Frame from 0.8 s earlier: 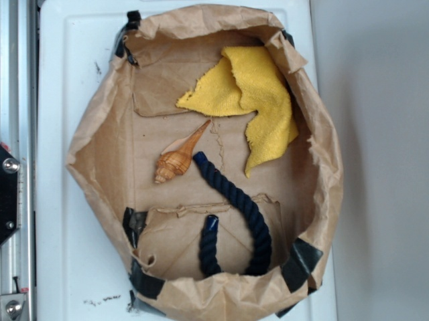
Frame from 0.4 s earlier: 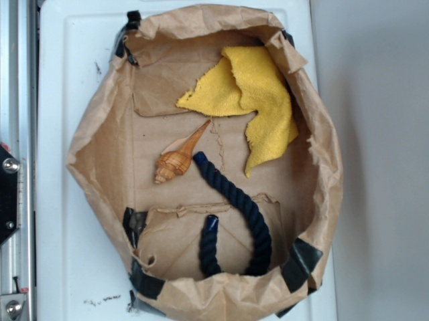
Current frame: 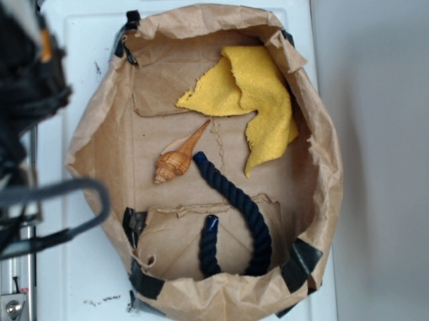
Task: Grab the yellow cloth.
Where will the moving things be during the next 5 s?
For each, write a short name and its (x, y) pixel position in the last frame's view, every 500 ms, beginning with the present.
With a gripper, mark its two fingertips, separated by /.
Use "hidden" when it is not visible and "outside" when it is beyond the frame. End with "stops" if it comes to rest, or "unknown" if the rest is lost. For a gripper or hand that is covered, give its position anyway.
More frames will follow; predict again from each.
yellow cloth: (247, 100) (247, 100) (247, 100) (247, 100) (247, 100) (247, 100) (247, 100) (247, 100) (247, 100) (250, 101) (256, 104)
robot gripper: outside (85, 69)/(84, 170) (173, 66)/(171, 150) (175, 70)/(177, 148) (176, 72)/(181, 147) (193, 75)/(198, 147) (207, 79)/(214, 146) (221, 79)/(229, 144) (240, 74)/(249, 140) (265, 72)/(275, 133) (274, 81)/(281, 119)

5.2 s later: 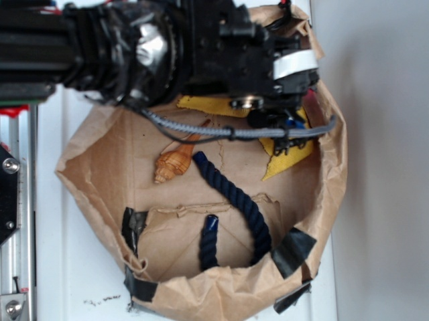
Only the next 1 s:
yellow cloth: (259, 105) (256, 108) (248, 98)
robot gripper: (276, 86)/(281, 112) (255, 89)/(260, 110) (232, 71)/(237, 91)

